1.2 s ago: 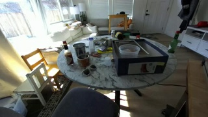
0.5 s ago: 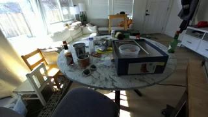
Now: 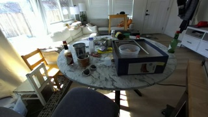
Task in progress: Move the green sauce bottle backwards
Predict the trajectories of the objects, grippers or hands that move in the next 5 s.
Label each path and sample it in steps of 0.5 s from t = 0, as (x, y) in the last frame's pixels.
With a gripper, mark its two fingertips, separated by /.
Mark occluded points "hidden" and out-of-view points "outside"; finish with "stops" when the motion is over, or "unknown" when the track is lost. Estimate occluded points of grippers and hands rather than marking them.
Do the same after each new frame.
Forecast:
gripper: (182, 15)/(181, 15) (170, 17)/(167, 19) (174, 21)/(173, 24) (175, 25)/(173, 28) (174, 25)/(173, 28) (176, 25)/(175, 29) (177, 27)/(177, 30) (176, 29)/(178, 32) (177, 31)/(179, 33) stops

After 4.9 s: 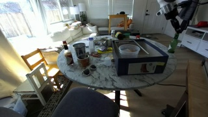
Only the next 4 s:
green sauce bottle: (174, 43) (174, 43) (166, 40) (159, 36) (153, 36) (148, 36) (143, 36) stops
gripper: (177, 32)/(179, 33) (178, 32)/(179, 33) (174, 30)/(175, 31) (164, 26)/(164, 27) (154, 27)/(153, 27) (148, 28)/(146, 28) (147, 29)/(145, 29) (146, 29)/(143, 29) (149, 22)/(143, 23)

